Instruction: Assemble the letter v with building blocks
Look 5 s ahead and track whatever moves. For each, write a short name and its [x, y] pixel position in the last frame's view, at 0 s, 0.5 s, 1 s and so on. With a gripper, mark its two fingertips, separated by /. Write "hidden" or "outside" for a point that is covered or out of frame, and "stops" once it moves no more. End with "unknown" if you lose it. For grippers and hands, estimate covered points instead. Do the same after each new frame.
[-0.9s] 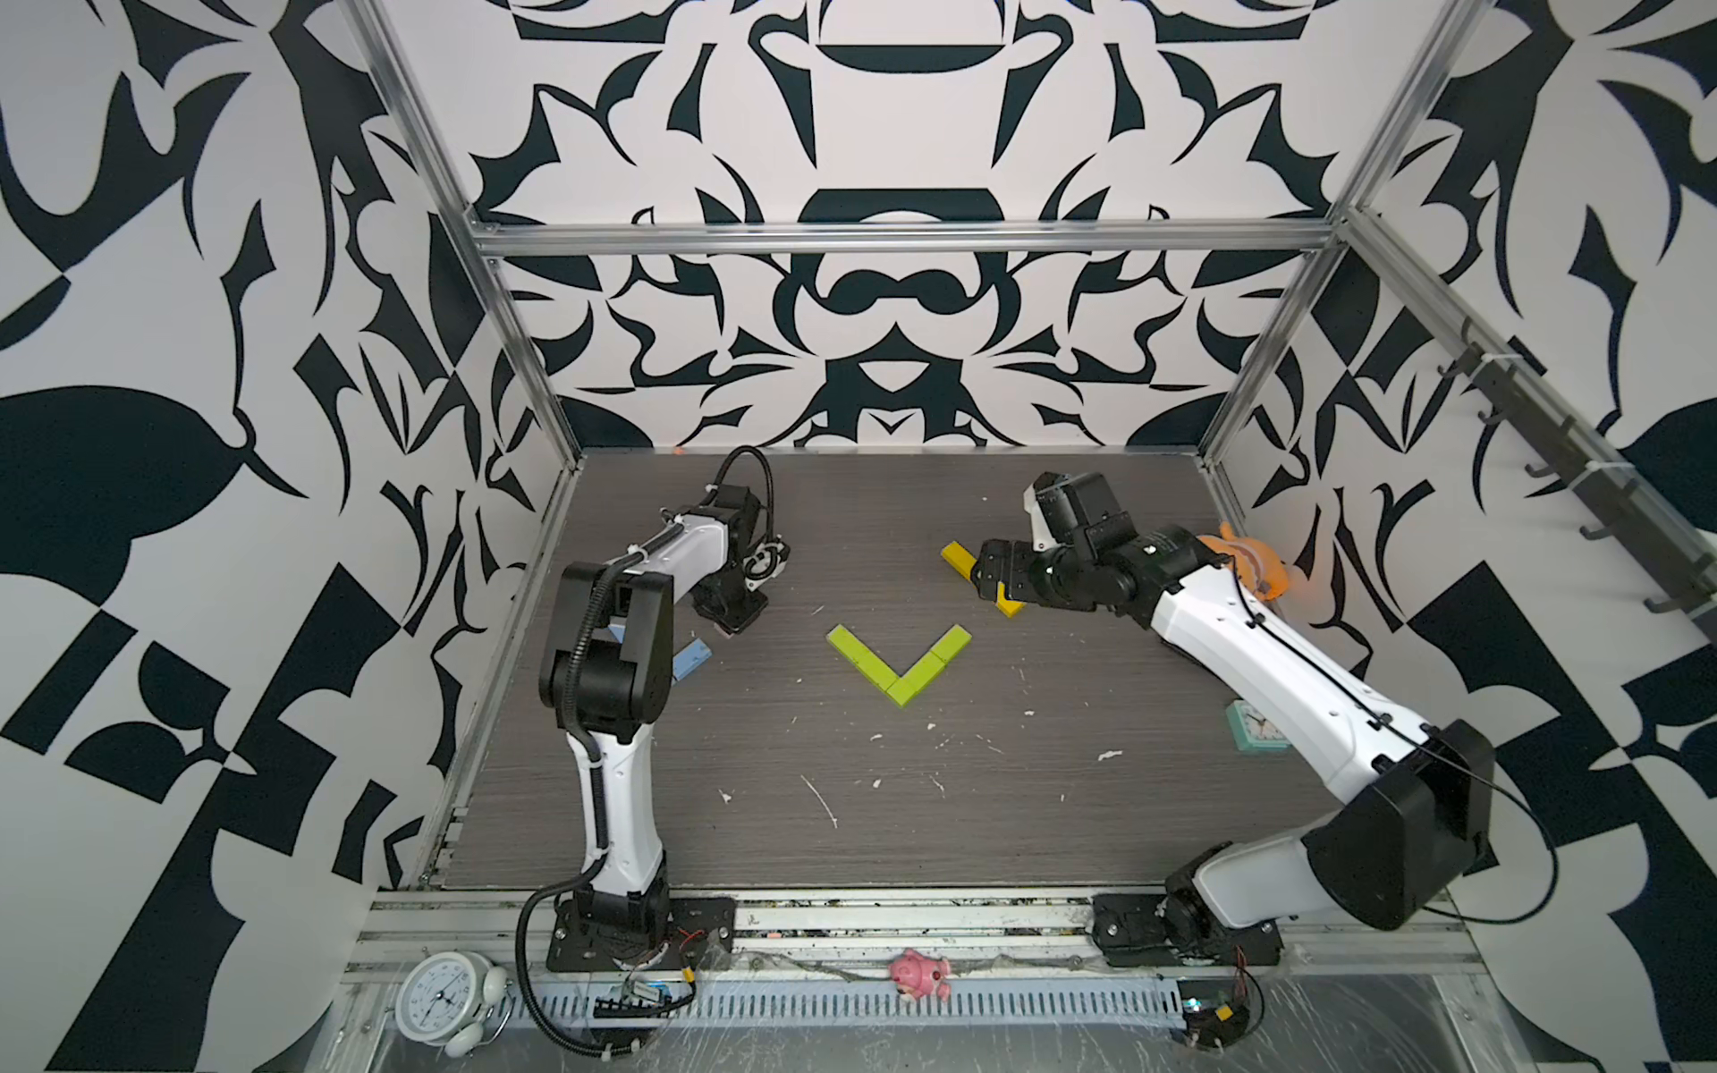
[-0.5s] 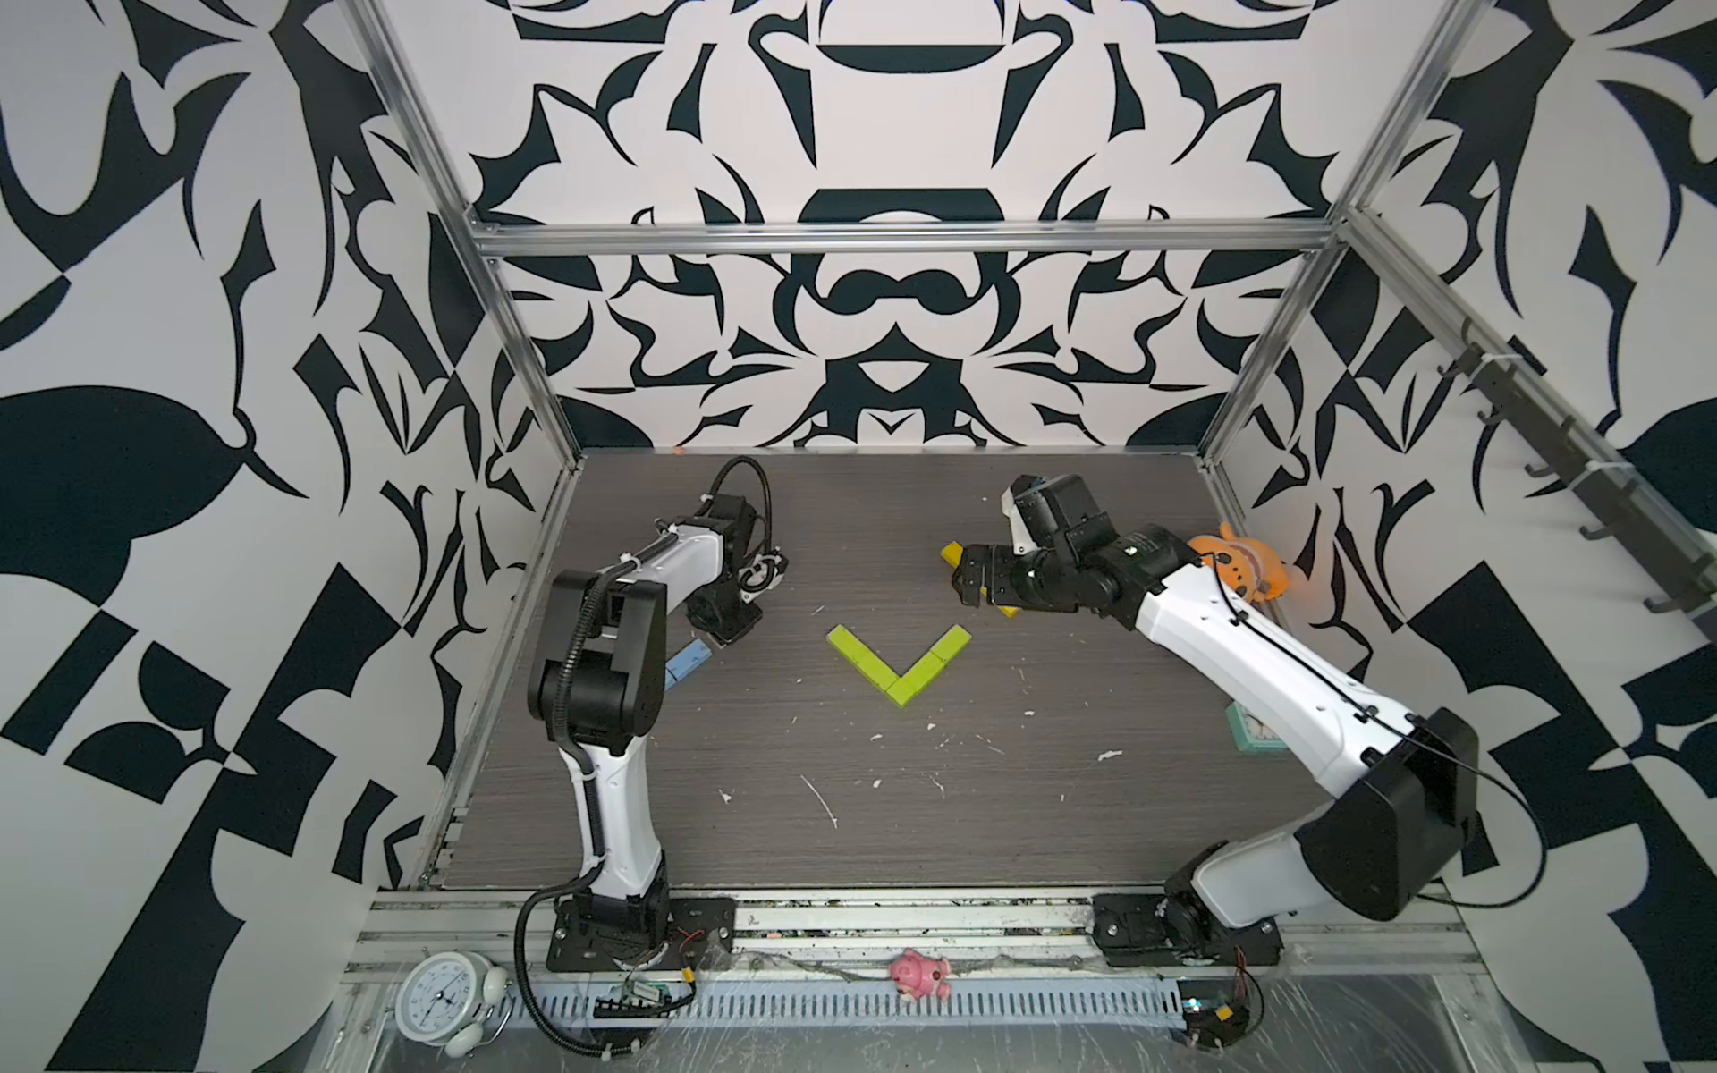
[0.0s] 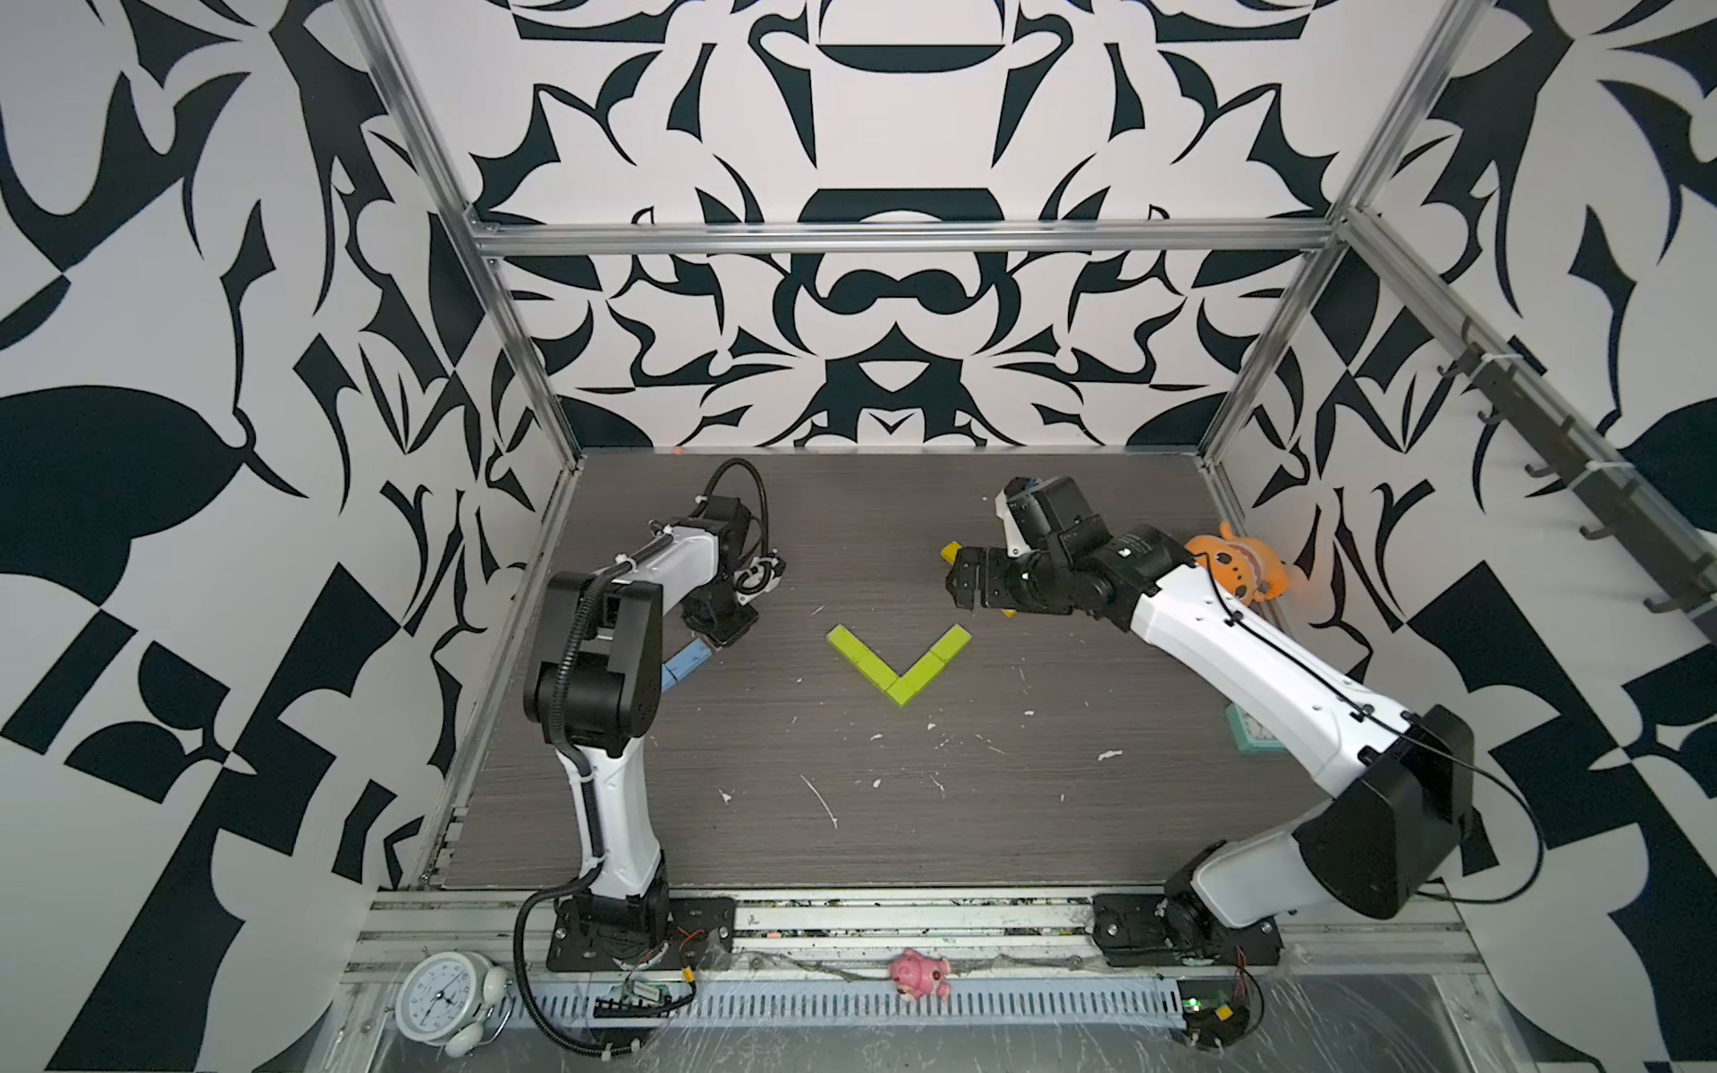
left gripper: [724, 644]/[754, 620] [719, 646]/[748, 622] [718, 646]/[748, 622] [717, 646]/[747, 622] [716, 646]/[746, 622] [716, 646]/[746, 622] [722, 648]/[751, 621] [738, 617]/[765, 582] [731, 628]/[748, 594] [724, 638]/[732, 605] [720, 646]/[720, 613]
right gripper: [952, 598]/[955, 558] [947, 593]/[950, 553] [946, 593]/[949, 553] [945, 593]/[948, 554] [944, 593]/[947, 555] [944, 593]/[947, 555] [942, 596]/[944, 555] [944, 598]/[947, 555] [995, 619]/[997, 579] [1046, 640]/[1047, 603] [1086, 658]/[1086, 623]

